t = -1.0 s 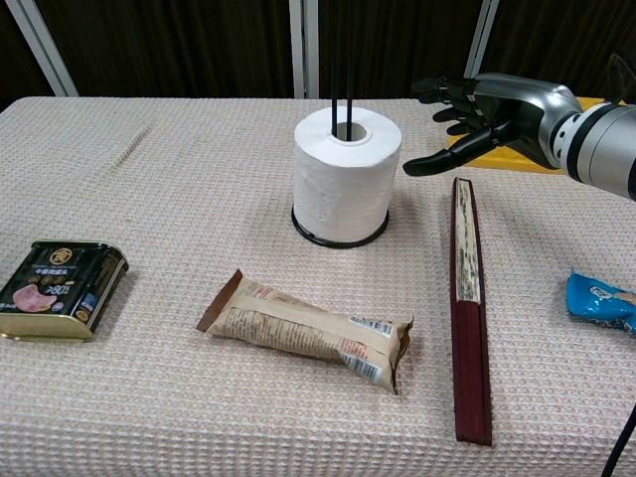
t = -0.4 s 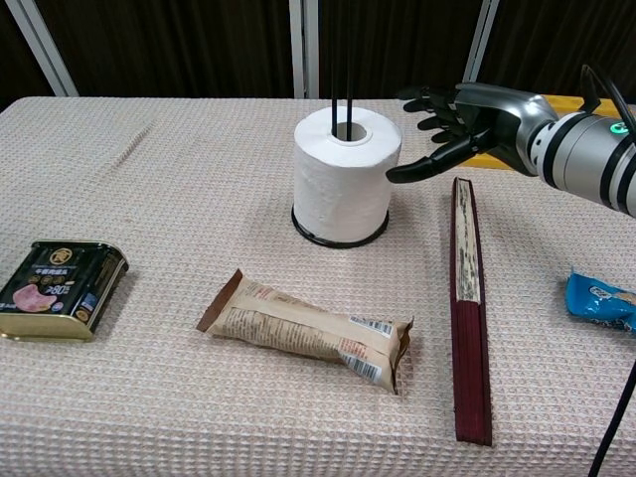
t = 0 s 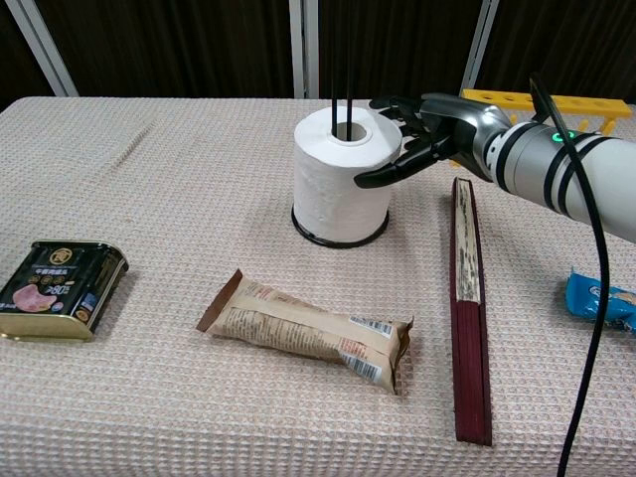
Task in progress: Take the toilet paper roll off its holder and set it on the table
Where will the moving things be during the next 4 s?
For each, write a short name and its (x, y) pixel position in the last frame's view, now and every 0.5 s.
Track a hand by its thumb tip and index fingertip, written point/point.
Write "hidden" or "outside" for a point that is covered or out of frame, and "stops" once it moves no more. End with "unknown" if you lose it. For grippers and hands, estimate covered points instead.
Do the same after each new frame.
white toilet paper roll: (345, 175) (337, 175) (339, 161) (322, 12) hidden (465, 105) (411, 205) (404, 225) (410, 231)
black wire roll holder: (340, 139) (338, 139) (340, 138) (325, 137) stops
five-fingered robot hand: (357, 181)/(371, 103) (332, 177)/(353, 105) (335, 152)/(347, 95) outside outside (496, 101)/(467, 3) (431, 213)/(415, 115) (426, 240)/(412, 127) outside

